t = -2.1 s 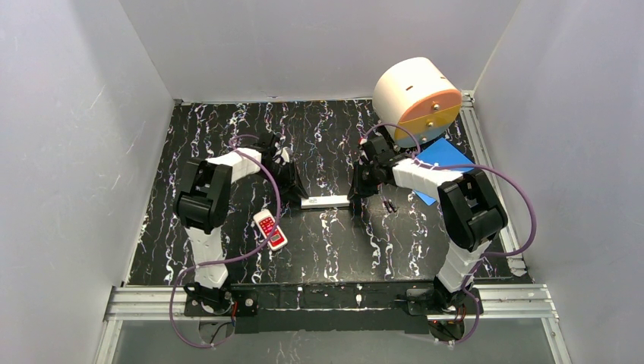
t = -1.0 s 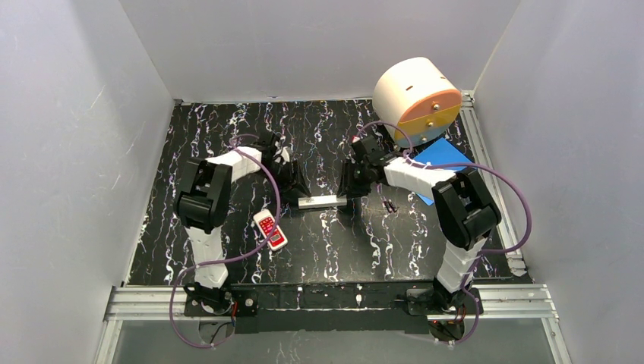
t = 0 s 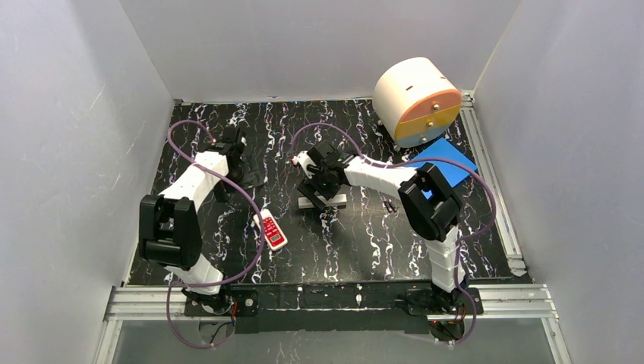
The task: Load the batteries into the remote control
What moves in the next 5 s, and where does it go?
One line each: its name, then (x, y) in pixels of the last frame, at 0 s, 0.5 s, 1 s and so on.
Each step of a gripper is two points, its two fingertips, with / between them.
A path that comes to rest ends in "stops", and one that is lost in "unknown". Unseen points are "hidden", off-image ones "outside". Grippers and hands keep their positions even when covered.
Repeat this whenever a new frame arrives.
slim white remote: (323, 202) (336, 187) (349, 175) stops
red and white remote: (270, 229) (270, 229) (270, 229) (269, 229) (279, 219) (300, 203) (307, 199) (310, 188) (314, 175) (318, 170) (320, 167)
robot's left gripper: (231, 201)/(257, 191) (229, 213)/(256, 201) (251, 226)/(276, 215) (259, 237)/(277, 230) (273, 220)/(286, 216) (299, 207)/(310, 204) (303, 203)/(314, 202) (292, 180)/(309, 189) (298, 181)/(305, 191) (306, 179)/(307, 181) (320, 174)/(321, 175)
robot's right gripper: (316, 207)/(330, 190) (329, 186)/(337, 180) (337, 174)/(355, 167) (336, 166)/(358, 162) (331, 161)/(353, 159) (309, 182)/(326, 184) (305, 183)/(308, 185) (312, 177)/(315, 181) (313, 170)/(315, 175) (314, 157)/(320, 175) (348, 138)/(359, 151)

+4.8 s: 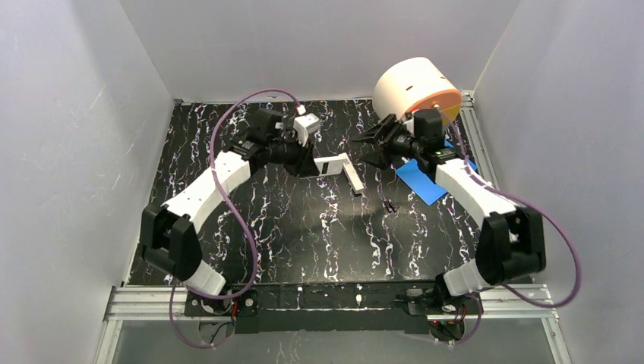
red and white remote: (320, 167) (320, 167) (321, 168) (320, 168) (321, 167) (318, 167) (313, 166) (310, 163) (307, 142) (302, 123) (297, 121)
white battery cover: (337, 165) (339, 166) (340, 167) (339, 167) (340, 166) (337, 166) (332, 164) (329, 162) (326, 146) (320, 132) (314, 130)
robot's left gripper: (317, 172)/(319, 173) (320, 173)/(320, 172) (317, 174)/(316, 174) (315, 174)/(315, 174) (315, 172)/(315, 172) (314, 174)/(314, 174) (310, 173)/(310, 173) (307, 173)/(307, 172) (304, 164)/(309, 164) (298, 131)/(306, 124) (303, 113)/(303, 112)
robot's right gripper: (351, 139)/(358, 157) (336, 165)/(347, 165) (332, 166)/(334, 166) (333, 166)/(333, 166) (334, 165)/(334, 165) (334, 167)/(334, 167) (337, 163)/(337, 163) (334, 162)/(337, 161) (321, 157)/(322, 157) (310, 127)/(311, 128) (305, 125)/(305, 129)

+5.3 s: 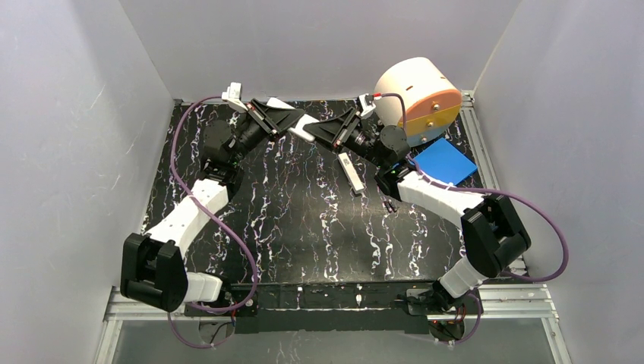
red and white remote: (294, 120) (295, 121) (291, 118) (290, 120) (293, 125) (295, 127) (295, 127) (286, 125) (277, 124) (277, 122) (278, 116)
white battery cover: (311, 130) (312, 132) (309, 128) (307, 131) (309, 137) (311, 140) (313, 142) (319, 175) (326, 208) (328, 213) (328, 213)
robot's left gripper: (303, 112)/(304, 110) (305, 114)/(304, 112) (298, 109)/(298, 107) (299, 112)/(299, 111) (302, 120)/(302, 119) (303, 120)/(303, 119) (304, 121)/(305, 120) (297, 128)/(298, 127) (285, 120)/(286, 119) (287, 121)/(289, 121) (288, 113)/(289, 112)
robot's right gripper: (306, 125)/(306, 127) (310, 129)/(310, 130) (305, 122)/(306, 128) (303, 123)/(305, 131) (306, 131)/(309, 138) (309, 130)/(314, 139) (315, 138)/(316, 139) (332, 137)/(332, 137) (322, 199)/(322, 199) (329, 207)/(334, 209) (317, 146)/(331, 147)

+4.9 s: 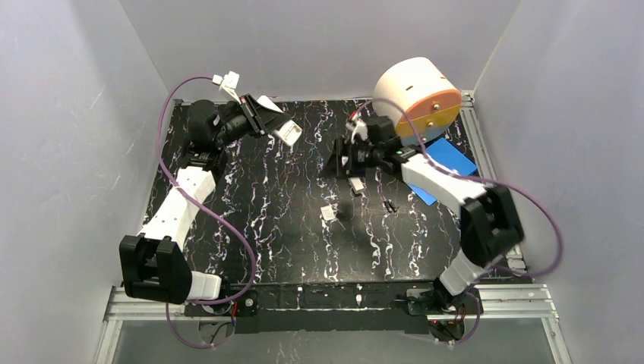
red and white remote: (278, 120) (276, 108) (274, 99) (278, 101) (290, 116) (295, 132) (297, 139) stops
robot's left gripper: (288, 116)/(289, 116) (287, 98)/(287, 97) (286, 93)/(286, 91) (276, 101)/(277, 94) (284, 121)/(285, 117) (294, 139)/(296, 134) (296, 144)/(297, 143) stops
robot's right gripper: (320, 175)/(336, 176) (303, 113)/(307, 120) (291, 106)/(290, 108) (300, 101)/(300, 102) (306, 119)/(307, 119) (312, 138)/(313, 138) (314, 145)/(316, 144) (360, 127)/(374, 128) (393, 197)/(402, 197) (392, 201)/(396, 201) (390, 204)/(395, 203)

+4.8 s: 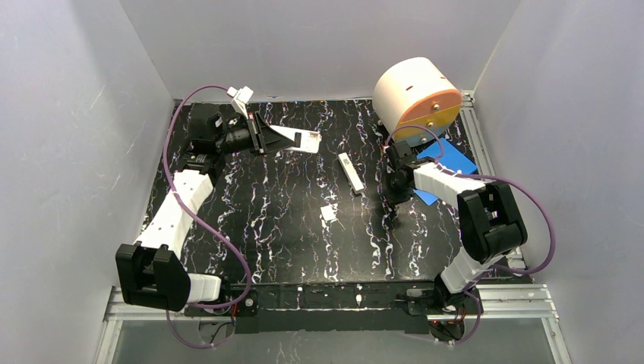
red and white remote: (294, 139) (297, 139) (303, 135) (309, 120) (310, 115) (309, 115) (311, 115) (311, 114) (308, 109) stops
small black battery: (391, 206) (390, 196) (385, 158) (345, 109) (322, 106) (328, 110) hidden hidden (326, 102) (325, 101) hidden
robot's left gripper: (293, 143)/(294, 143) (293, 143)/(294, 143) (301, 143)/(302, 142) (309, 123)/(309, 122) (310, 119)/(309, 118) (310, 119)/(309, 118) (311, 120)/(311, 119) (311, 119)/(311, 117) (309, 114)/(308, 113) stops
robot's right gripper: (391, 203)/(394, 202) (392, 202)/(394, 202) (384, 160)/(385, 160) (346, 90)/(346, 90) (324, 99)/(325, 99) (331, 105)/(332, 104) (327, 107)/(331, 106) (322, 106)/(334, 103) (333, 93)/(360, 98) (321, 85)/(329, 107) (320, 85)/(322, 100)

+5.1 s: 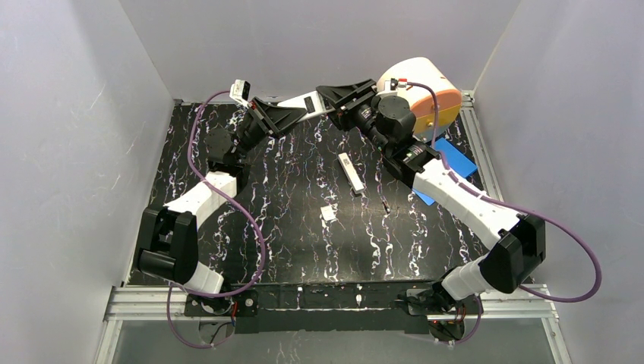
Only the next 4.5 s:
red and white remote: (306, 106) (305, 105) (306, 108) (303, 114) (301, 120) (300, 123) (308, 138) (322, 163) stops
small black battery: hidden hidden (324, 103) (321, 109) (318, 116) (317, 119) (325, 135) (337, 163) stops
small black battery: (386, 207) (386, 207) (386, 207) (386, 207) (386, 207) (386, 207) (379, 192) (366, 166) (347, 167) (345, 166)
robot's left gripper: (308, 111)/(307, 110) (307, 110)/(307, 109) (305, 113)/(305, 112) (298, 126)/(298, 125) (298, 127)/(298, 126) (299, 127)/(299, 126) (304, 136)/(304, 135) (322, 167)/(322, 165) (327, 169)/(327, 167) (327, 168)/(328, 166)
robot's right gripper: (319, 86)/(321, 99) (317, 80)/(319, 101) (369, 90)/(380, 107) (379, 188)/(399, 191) (384, 209)/(393, 209) (383, 207)/(390, 207) (385, 203)/(387, 203) (361, 166)/(362, 166) (348, 166)/(349, 167) (346, 167)/(349, 168)

